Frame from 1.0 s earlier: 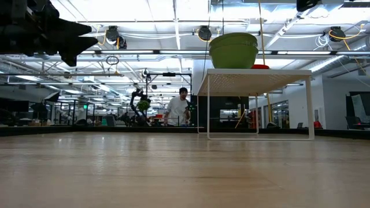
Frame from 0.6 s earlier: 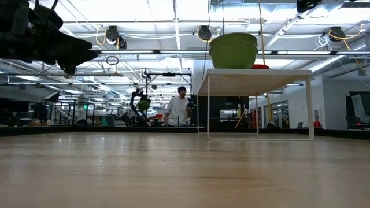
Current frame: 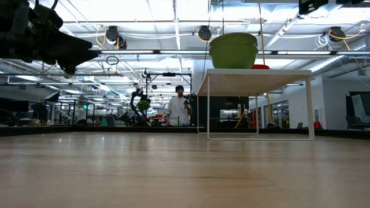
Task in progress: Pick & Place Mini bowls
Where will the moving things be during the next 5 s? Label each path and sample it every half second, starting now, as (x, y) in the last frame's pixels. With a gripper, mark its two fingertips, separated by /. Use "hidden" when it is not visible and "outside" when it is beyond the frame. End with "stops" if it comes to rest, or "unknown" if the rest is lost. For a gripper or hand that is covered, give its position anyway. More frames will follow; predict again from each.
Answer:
robot's right gripper: outside outside outside outside/(326, 1) (330, 3)/(318, 10) (325, 26)/(313, 32) (323, 35)/(312, 40) (325, 50)/(313, 55) stops

